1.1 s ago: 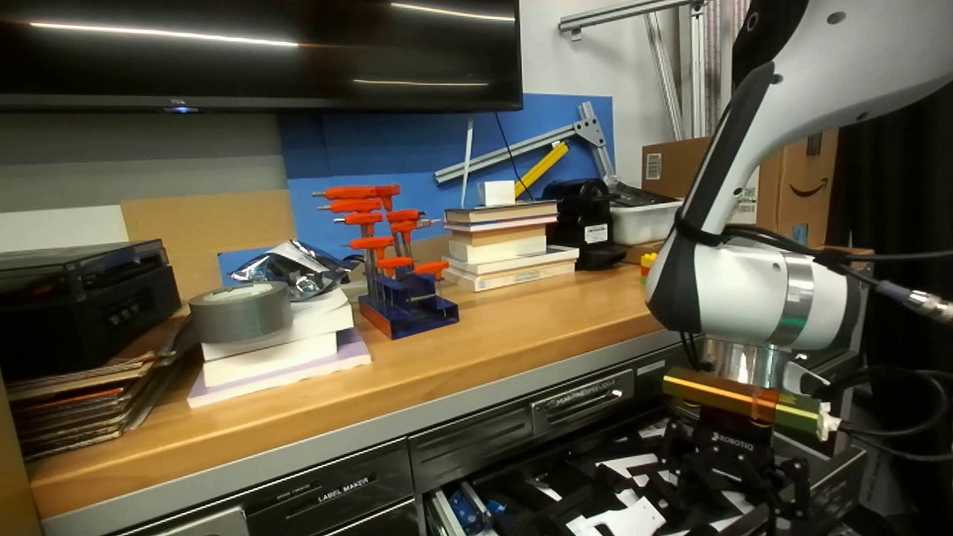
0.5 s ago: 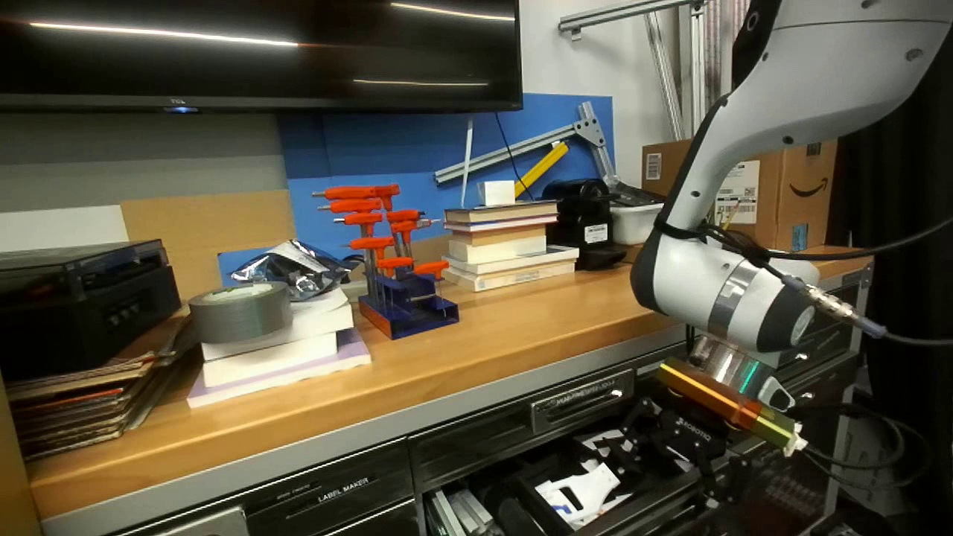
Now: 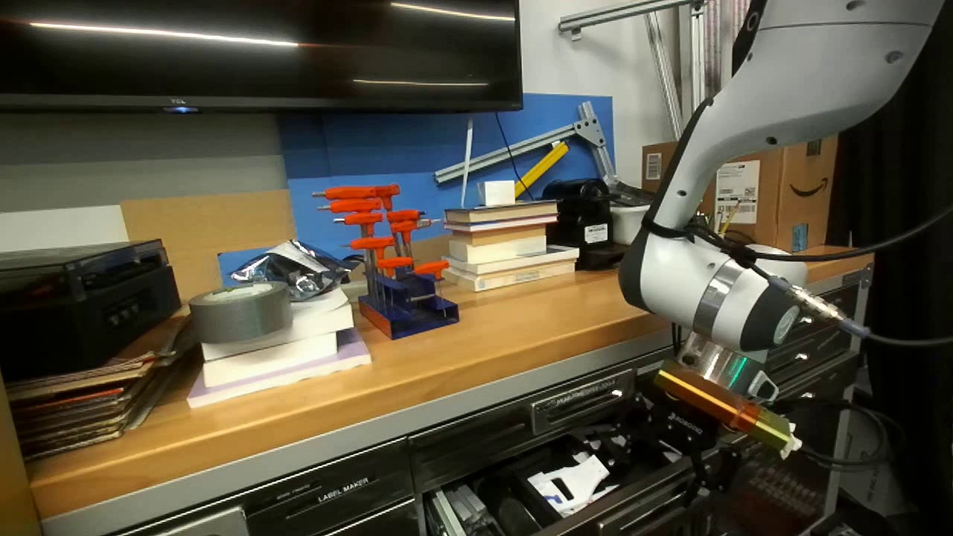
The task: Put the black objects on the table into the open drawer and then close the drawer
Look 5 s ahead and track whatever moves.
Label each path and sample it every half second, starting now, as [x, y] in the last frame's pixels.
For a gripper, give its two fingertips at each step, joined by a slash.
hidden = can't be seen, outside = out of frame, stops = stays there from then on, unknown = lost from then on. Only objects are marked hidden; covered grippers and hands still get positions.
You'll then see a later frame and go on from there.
black metal drawer: [572, 485] [572, 485] [572, 485] [571, 485] [564, 483] [557, 481] [560, 475] [564, 470] stops
gripper: [684, 505]/[622, 466] [738, 491]/[667, 465] outside outside [742, 533]/[666, 533] [691, 516]/[623, 509] [627, 507]/[567, 490] [612, 501]/[555, 485] [669, 495]/[608, 484] [759, 489]/[692, 496] [732, 394]/[676, 411]

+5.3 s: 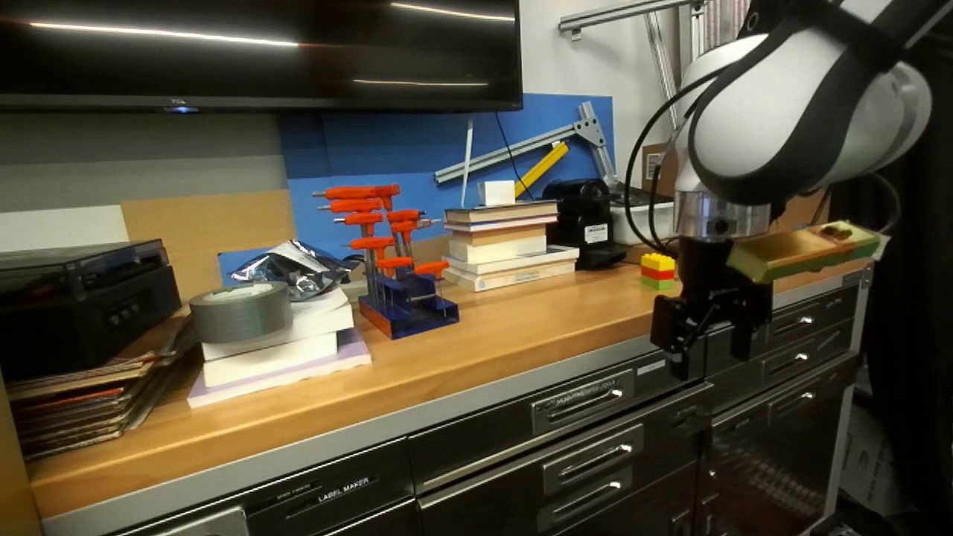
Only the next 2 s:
gripper: [736, 358]/[681, 377] [777, 299]/[723, 322] [807, 271]/[757, 294] [823, 264]/[773, 285] [823, 264]/[774, 285]

